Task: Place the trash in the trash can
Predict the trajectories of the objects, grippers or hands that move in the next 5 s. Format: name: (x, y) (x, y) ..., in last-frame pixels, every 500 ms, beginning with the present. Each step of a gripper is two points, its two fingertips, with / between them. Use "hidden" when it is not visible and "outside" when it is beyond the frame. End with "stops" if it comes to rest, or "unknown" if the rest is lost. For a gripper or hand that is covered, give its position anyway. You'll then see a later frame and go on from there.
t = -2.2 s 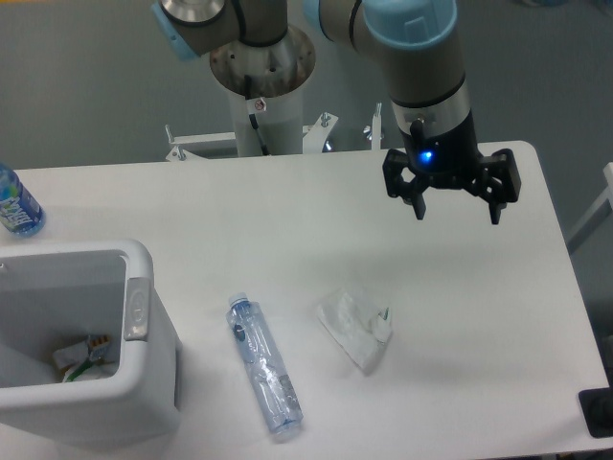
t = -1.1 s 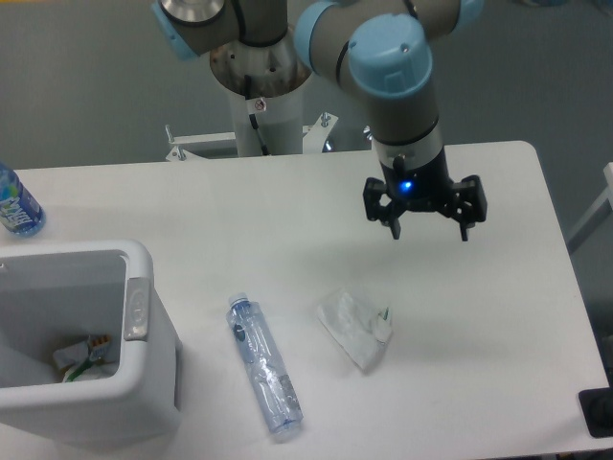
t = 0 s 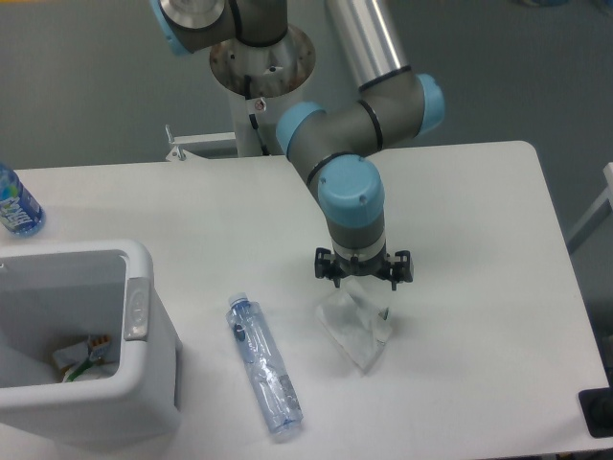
crumpled white wrapper: (356, 329) (356, 329) (359, 332) (377, 331) (395, 346) (279, 344) (25, 312) (9, 315) (67, 352) (83, 362) (83, 362)
gripper: (394, 285)/(342, 282) (391, 293)/(342, 291) (374, 295)/(374, 295) (397, 292)/(397, 292) (412, 305)/(412, 305) (307, 303)/(307, 303) (70, 269)/(70, 269) (45, 272)/(45, 272) (88, 280)/(14, 259) (219, 288)/(138, 279) (331, 322)/(260, 331)

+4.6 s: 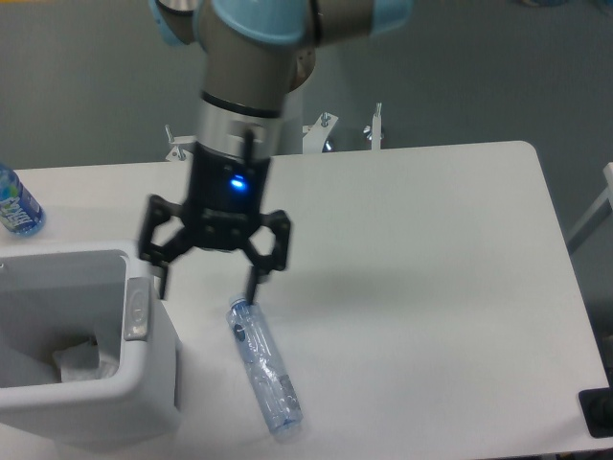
clear empty plastic bottle: (264, 367) (264, 367) (264, 367) (264, 367) (264, 367) (264, 367) (264, 367) (264, 367) (268, 367) (273, 367) (304, 365)
gripper: (247, 296)/(167, 291) (344, 335)/(275, 348) (361, 367)/(298, 384) (334, 392)/(275, 406) (317, 403)/(261, 416) (305, 406)/(251, 417) (310, 403)/(257, 414) (307, 403)/(256, 414) (300, 407)/(263, 414) (299, 407)/(266, 414) (317, 411)/(281, 416)

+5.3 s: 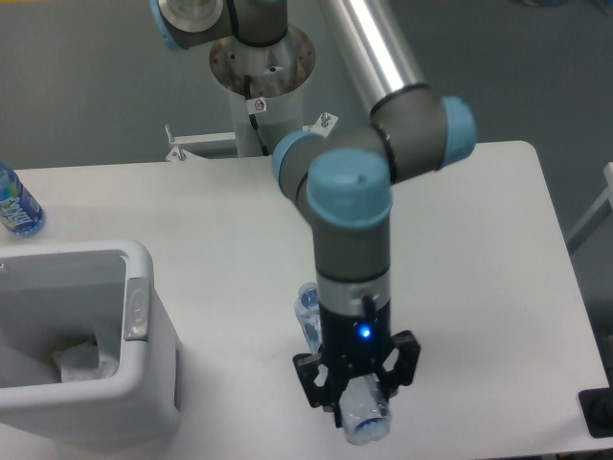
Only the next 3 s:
clear empty plastic bottle: (340, 363) (317, 364) (165, 350) (70, 355) (59, 354) (100, 344) (100, 344)
gripper: (388, 402)/(345, 413) (365, 402)/(308, 410) (210, 396)/(141, 391) (40, 389)/outside (46, 384)/outside (211, 373)/(114, 376) (396, 330)/(313, 347)

